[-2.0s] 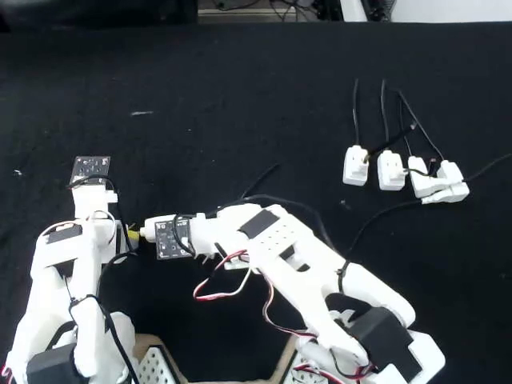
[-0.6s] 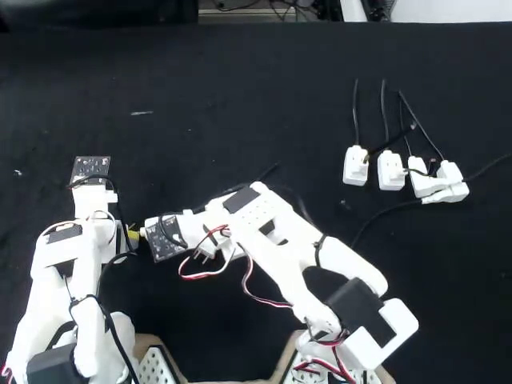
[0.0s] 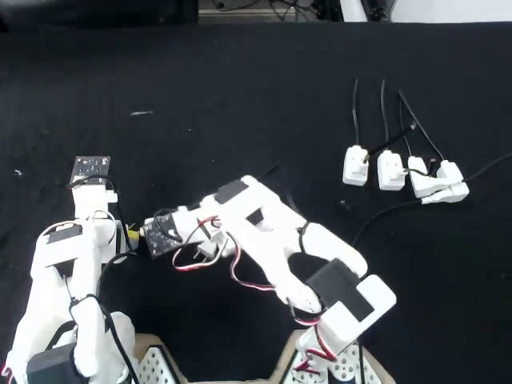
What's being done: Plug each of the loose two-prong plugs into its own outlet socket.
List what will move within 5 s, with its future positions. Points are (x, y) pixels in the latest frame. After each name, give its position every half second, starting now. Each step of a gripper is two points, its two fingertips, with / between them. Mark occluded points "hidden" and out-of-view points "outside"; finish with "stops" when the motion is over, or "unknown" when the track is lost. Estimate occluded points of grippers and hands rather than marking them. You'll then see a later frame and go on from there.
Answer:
white two-prong plug with black cord: (209, 247) (225, 249) (238, 252) (239, 257) (238, 257) (238, 257) (238, 257) (226, 242) (213, 223) (210, 204) (207, 189)
left gripper: (138, 235)/(130, 239) (138, 235)/(130, 239) (138, 235)/(130, 239) (138, 235)/(130, 239) (138, 235)/(130, 239) (138, 235)/(130, 239) (138, 235)/(130, 239) (138, 235)/(130, 239) (140, 228)/(129, 232) (150, 194)/(121, 199) (158, 173)/(115, 177)
right gripper: (220, 241)/(215, 234) (237, 248)/(235, 241) (250, 256)/(251, 248) (251, 260)/(252, 252) (251, 260)/(251, 252) (250, 259)/(249, 251) (250, 260)/(249, 252) (237, 248)/(238, 240) (222, 233)/(226, 226) (216, 216)/(222, 210) (212, 202)/(218, 197)

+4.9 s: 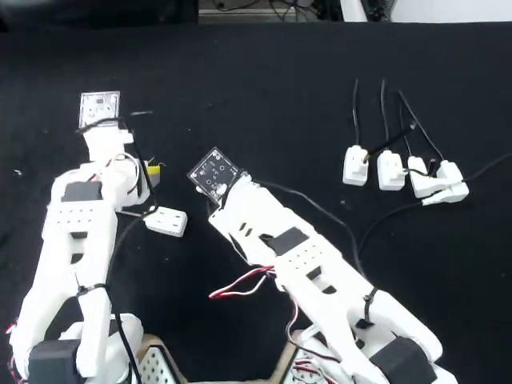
white two-prong plug with black cord: (207, 189) (207, 189) (246, 163) (248, 163) (249, 162) (250, 162) (250, 162) (226, 178) (204, 194) (188, 203) (185, 204)
left gripper: (158, 167)/(114, 172) (158, 198)/(117, 199) (164, 239)/(128, 226) (153, 219)/(114, 213) (141, 198)/(100, 199) (129, 191)/(88, 196) (116, 203)/(78, 211) (134, 180)/(90, 186) (154, 165)/(106, 169) (165, 178)/(118, 181) (166, 183)/(123, 187)
right gripper: (212, 202)/(218, 197) (212, 202)/(218, 197) (249, 178)/(256, 174) (250, 178)/(257, 174) (251, 177)/(258, 174) (252, 177)/(259, 174) (252, 177)/(259, 174) (230, 192)/(236, 188) (208, 207)/(215, 201) (193, 215)/(200, 209) (190, 216)/(197, 210)

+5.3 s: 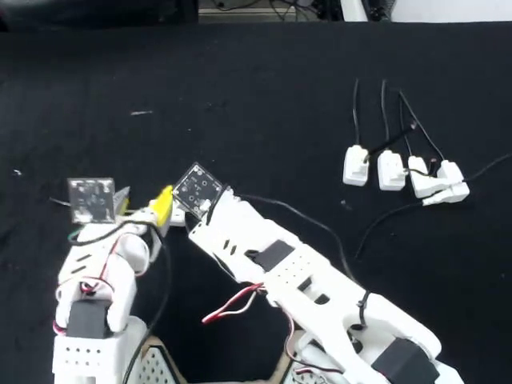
left gripper: (170, 186)/(129, 188) (183, 201)/(144, 186) (186, 189)/(143, 183) (183, 188)/(141, 183) (182, 188)/(141, 183) (183, 188)/(142, 183) (181, 188)/(140, 184) (170, 186)/(128, 185) (167, 186)/(126, 186) (156, 187)/(114, 189) (146, 188)/(102, 193)
right gripper: (190, 216)/(197, 210) (192, 216)/(198, 210) (196, 216)/(202, 210) (194, 218)/(200, 212) (194, 219)/(200, 213) (190, 219)/(199, 209) (188, 220)/(198, 208) (191, 224)/(200, 213) (193, 227)/(202, 215) (200, 228)/(206, 217) (207, 230)/(211, 219)

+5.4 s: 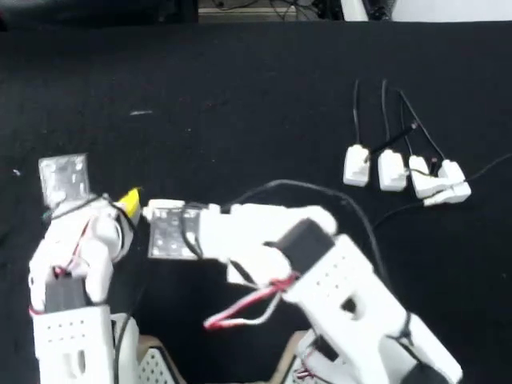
white outlet socket with black cord: (166, 212) (166, 212) (167, 213) (177, 224) (186, 234) (192, 234) (207, 233) (216, 236) stops
left gripper: (137, 189)/(93, 196) (142, 191)/(98, 195) (150, 196)/(110, 199) (155, 201)/(117, 201) (158, 212)/(120, 209) (164, 233)/(126, 228) (189, 233)/(150, 232) (172, 215)/(133, 216) (152, 226)/(112, 230) (147, 225)/(107, 229) (146, 221)/(106, 225)
right gripper: (213, 231)/(214, 221) (221, 237)/(220, 227) (239, 242)/(237, 232) (255, 244)/(254, 234) (271, 248)/(271, 238) (282, 255)/(281, 245) (282, 255)/(282, 246) (282, 255)/(282, 246) (282, 255)/(282, 246) (279, 258)/(278, 248) (277, 259)/(276, 250)

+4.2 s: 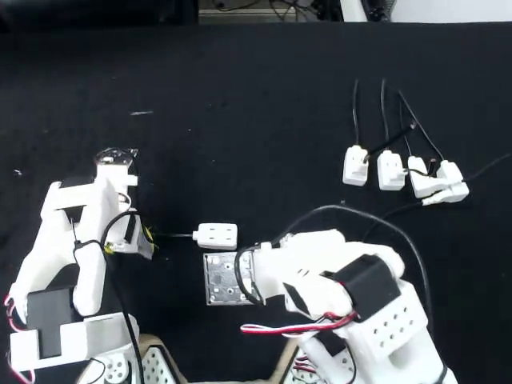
left gripper: (153, 244)/(110, 249) (142, 212)/(104, 216) (144, 227)/(104, 232) (138, 238)/(99, 242) (169, 224)/(130, 222) (172, 242)/(132, 239) (147, 239)/(105, 241) (134, 273)/(94, 276) (139, 285)/(99, 284) stops
right gripper: (282, 255)/(282, 246) (277, 259)/(276, 250) (277, 259)/(276, 250) (277, 259)/(276, 249) (277, 258)/(276, 249) (277, 258)/(276, 249) (270, 256)/(269, 246) (249, 239)/(245, 231) (241, 227)/(235, 220) (235, 224)/(229, 217) (234, 222)/(229, 214)

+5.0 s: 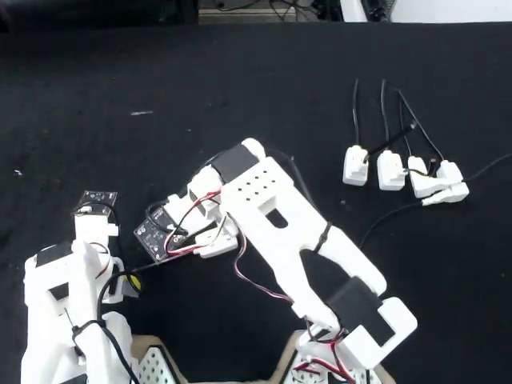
white outlet socket with black cord: (215, 241) (214, 242) (214, 242) (214, 242) (211, 243) (206, 246) (202, 249) (202, 249) (202, 249) (198, 249) (197, 249)
white two-prong plug with black cord: (227, 229) (223, 230) (226, 227) (226, 227) (219, 230) (207, 235) (198, 239) (198, 239) (196, 240) (189, 244) (187, 244)
right gripper: (234, 222)/(229, 214) (230, 222)/(225, 215) (233, 219)/(227, 213) (233, 219)/(227, 213) (227, 222)/(221, 216) (217, 227)/(211, 221) (209, 231)/(203, 225) (208, 231)/(202, 225) (202, 232)/(198, 225) (195, 236)/(190, 229) (194, 237)/(190, 230)

